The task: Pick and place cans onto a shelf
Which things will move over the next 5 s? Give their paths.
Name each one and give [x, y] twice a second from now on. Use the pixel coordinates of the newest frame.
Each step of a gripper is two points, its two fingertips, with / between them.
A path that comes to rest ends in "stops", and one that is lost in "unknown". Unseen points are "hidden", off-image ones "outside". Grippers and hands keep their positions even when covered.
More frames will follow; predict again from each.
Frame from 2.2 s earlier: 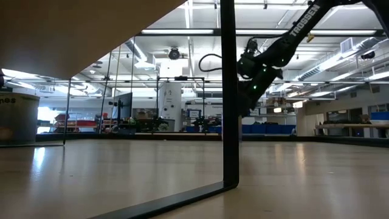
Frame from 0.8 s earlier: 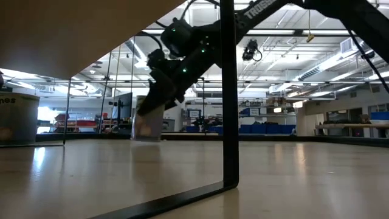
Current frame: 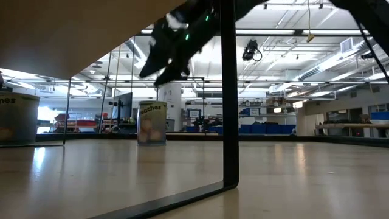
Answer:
peaches can: [151, 123] [151, 123] [151, 123] [151, 123] [162, 123] [166, 123] [167, 118] [151, 67] hidden hidden hidden
robot's left gripper: [113, 3]/outside [136, 53]/[137, 42] [144, 90]/[144, 84] [148, 108]/[142, 106] [162, 114]/[158, 115] [171, 118]/[171, 117] [174, 121]/[177, 118] [175, 65]/[169, 53] [103, 1]/outside outside outside
robot's right gripper: [141, 77]/[154, 85] [206, 30]/[217, 36] [232, 32]/[241, 36] [242, 37]/[248, 40] [240, 36]/[248, 40] [238, 34]/[246, 39] [238, 34]/[246, 39] [235, 32]/[242, 38] [223, 22]/[228, 30] [205, 11]/[216, 24] [199, 12]/[212, 25]

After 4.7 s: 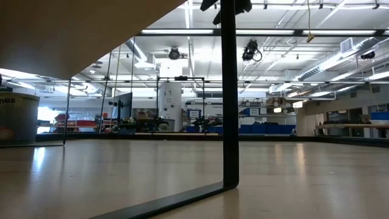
robot's left gripper: outside outside outside outside outside [64, 51]/[64, 47] [56, 70]/[62, 64] [31, 89]/[37, 82] [34, 89]/[36, 77] [34, 87]/[37, 76] [28, 93]/[34, 83]
robot's right gripper: [202, 11]/[214, 24] [199, 11]/[212, 25] [198, 10]/[212, 25] [198, 10]/[212, 25] [197, 14]/[211, 27] [196, 21]/[210, 34] [203, 26]/[212, 40] stops

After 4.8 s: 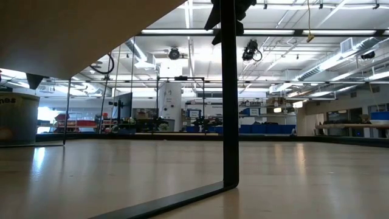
peaches can: [12, 120] [12, 120] [12, 120] [12, 120] [12, 120] [15, 120] [29, 120] [41, 121] [44, 121] [60, 121] [93, 118]
robot's left gripper: [29, 92]/[34, 81] [23, 98]/[31, 90] [23, 101]/[31, 92] [24, 101]/[34, 93] [13, 103]/[20, 98] [13, 108]/[21, 105] [46, 104]/[53, 102] [41, 98]/[53, 93] [30, 109]/[39, 106] [55, 106]/[55, 106] [90, 100]/[90, 100]
robot's right gripper: [205, 29]/[212, 43] [205, 28]/[211, 42] [208, 33]/[214, 46] [211, 34]/[216, 47] stops

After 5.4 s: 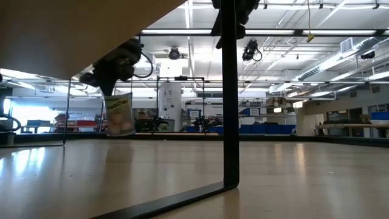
peaches can: [120, 115] [122, 113] [124, 82] [143, 57] hidden hidden hidden [234, 118] [344, 128] [381, 129] [388, 130]
robot's left gripper: [107, 101]/[107, 101] [110, 104]/[110, 104] [112, 71]/[112, 71] [132, 27]/[132, 27] outside outside outside outside outside [85, 1]/outside [85, 2]/outside
robot's right gripper: [211, 34]/[216, 47] [225, 33]/[227, 48] [224, 39]/[228, 51] [227, 39]/[231, 51] [227, 34]/[232, 49] [212, 13]/[223, 35] [209, 9]/[222, 31] [215, 18]/[229, 36] [253, 52]/[277, 63] outside outside

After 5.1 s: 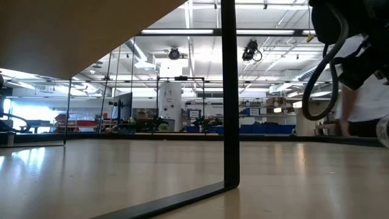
peaches can: [388, 130] [388, 130] [388, 130] [388, 130] [388, 130] [388, 130] [388, 130] [388, 130] [386, 131] [384, 131] [376, 131]
robot's left gripper: [86, 2]/outside outside outside stops
robot's right gripper: outside outside outside outside outside outside outside [381, 109]/outside [378, 111]/outside [358, 139]/outside [334, 143]/outside

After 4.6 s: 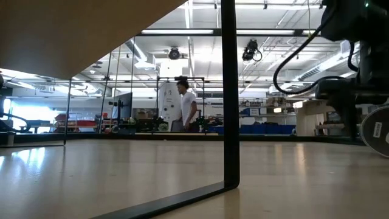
peaches can: [384, 131] [375, 131] [322, 115] [267, 106] [229, 111] [191, 116] [176, 123] stops
robot's left gripper: outside outside outside outside outside outside outside outside outside [158, 34]/[159, 18] [162, 34]/[168, 18]
robot's right gripper: [355, 143]/outside [335, 143]/outside [297, 118]/[329, 130] [224, 66]/[239, 80] [196, 77]/[209, 85] [172, 97]/[187, 100] [157, 98]/[174, 105] [159, 68]/[174, 78] [208, 60]/[221, 71] [224, 59]/[237, 75] [223, 72]/[234, 84]

